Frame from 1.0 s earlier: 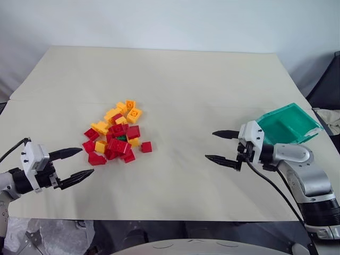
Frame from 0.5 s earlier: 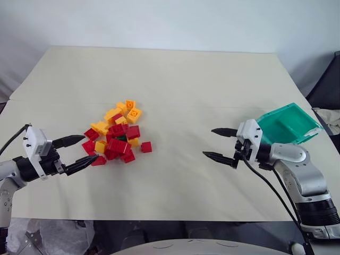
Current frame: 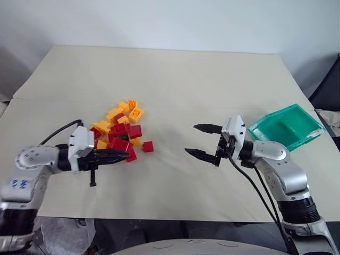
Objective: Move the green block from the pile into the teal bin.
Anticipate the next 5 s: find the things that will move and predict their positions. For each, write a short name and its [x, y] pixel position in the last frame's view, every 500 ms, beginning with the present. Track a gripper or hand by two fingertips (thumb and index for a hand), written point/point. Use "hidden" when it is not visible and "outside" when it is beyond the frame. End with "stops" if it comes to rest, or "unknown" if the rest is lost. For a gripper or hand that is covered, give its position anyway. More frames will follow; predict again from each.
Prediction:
green block: [124, 138] [121, 133] [115, 127] [121, 132] [121, 133] [118, 133] [118, 133] [117, 135] [141, 115] [189, 134] [216, 140]
small red block: [135, 132] [134, 132] [133, 131] [155, 142] [181, 151] [180, 151] [180, 151] [179, 152] [185, 151] stops
long red block: [121, 146] [112, 139] hidden hidden [92, 133] [91, 134] [91, 134] [89, 134] [97, 132] stops
long yellow block: [136, 115] [136, 114] [140, 110] [139, 110] [139, 110] [137, 110] [137, 110] [135, 110] [144, 109] stops
left gripper: [128, 153]/[130, 156] [125, 134]/[127, 137] [113, 119]/[112, 122] [113, 136]/[119, 143] [74, 136]/[93, 152] [98, 126]/[116, 141] [108, 125]/[120, 140] [118, 129]/[125, 141] [141, 107]/[149, 120] [184, 122]/[191, 137] [174, 114]/[179, 133]
right gripper: [193, 126]/[184, 149] [189, 124]/[179, 146] [189, 123]/[178, 145] [188, 122]/[178, 145] [185, 124]/[176, 148] [180, 123]/[172, 147] [183, 125]/[173, 147] [183, 125]/[173, 147] [203, 120]/[190, 141] [242, 121]/[225, 139] [251, 122]/[233, 141]
human hand: outside [3, 96]/[6, 104] [12, 65]/[17, 72] [11, 63]/[18, 69] [7, 75]/[14, 82] outside outside outside outside outside outside

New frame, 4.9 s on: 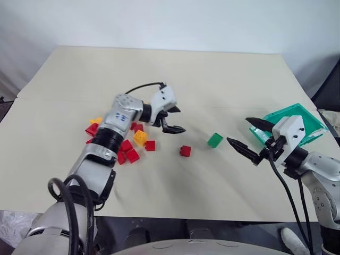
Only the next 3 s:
green block: [215, 140] [218, 138] [215, 134] [216, 129] [217, 125] [263, 117] [288, 121]
long red block: [97, 132] hidden hidden hidden hidden hidden [90, 134]
long yellow block: [144, 109] [144, 109] [140, 110] [138, 110] [135, 110] hidden hidden
left gripper: [181, 111]/[186, 130] [146, 126]/[150, 146] [135, 123]/[141, 145] [133, 122]/[140, 144] [131, 121]/[139, 143] [158, 116]/[163, 139] [178, 115]/[181, 139]
right gripper: [245, 118]/[226, 138] [278, 134]/[259, 153] [266, 130]/[249, 148] [242, 124]/[228, 140] [218, 118]/[208, 131] [260, 110]/[249, 119] [282, 109]/[268, 119]

